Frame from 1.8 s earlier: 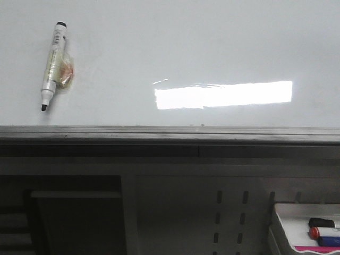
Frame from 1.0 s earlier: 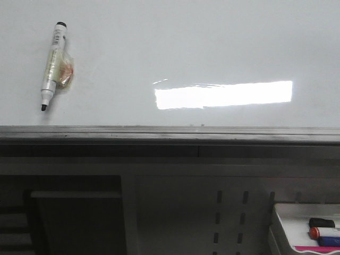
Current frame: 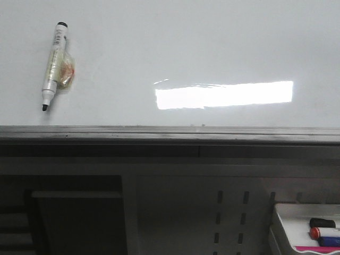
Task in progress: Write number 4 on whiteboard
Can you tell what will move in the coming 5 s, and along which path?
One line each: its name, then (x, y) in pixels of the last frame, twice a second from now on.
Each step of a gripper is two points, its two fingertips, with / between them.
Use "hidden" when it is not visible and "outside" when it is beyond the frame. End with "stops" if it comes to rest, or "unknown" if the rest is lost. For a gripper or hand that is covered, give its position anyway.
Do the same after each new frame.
white marker with taped magnet: (56, 66) (56, 66) (56, 66) (56, 66) (56, 66) (56, 66) (72, 57) (101, 37) (102, 44) (103, 51) (122, 54)
left gripper: outside outside outside outside (35, 62)/(0, 48) (64, 89)/(37, 68) (73, 91)/(57, 77) (82, 84)/(69, 60) (83, 89)/(71, 62) (85, 94)/(73, 64) (65, 80)/(47, 51)
right gripper: outside outside outside outside outside outside outside (300, 53)/(318, 32) (201, 48)/(218, 34) (102, 43)/(118, 35) (119, 47)/(134, 41)

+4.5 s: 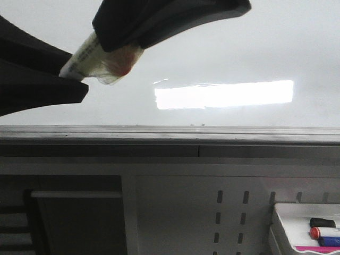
white marker with taped magnet: (103, 51) (122, 54) (140, 57) (157, 60) (165, 65) (162, 66) (118, 57) (98, 47) (92, 38) (72, 52) (76, 63)
left gripper: (85, 94)/(73, 64) (65, 80)/(47, 51) (46, 67)/(22, 39) (30, 56)/(1, 29) (30, 56)/(1, 29) (39, 63)/(10, 34) (86, 96)/(58, 61) (100, 100)/(75, 72) (93, 86)/(74, 71) (76, 89)/(66, 61) (79, 92)/(79, 53)
right gripper: (102, 43)/(118, 35) (119, 47)/(134, 41) (135, 52)/(150, 47) (150, 56)/(164, 53) (158, 61)/(172, 57) (154, 63)/(171, 58) (108, 51)/(135, 45) (73, 43)/(124, 35) (47, 36)/(131, 29) outside (86, 1)/(159, 0)

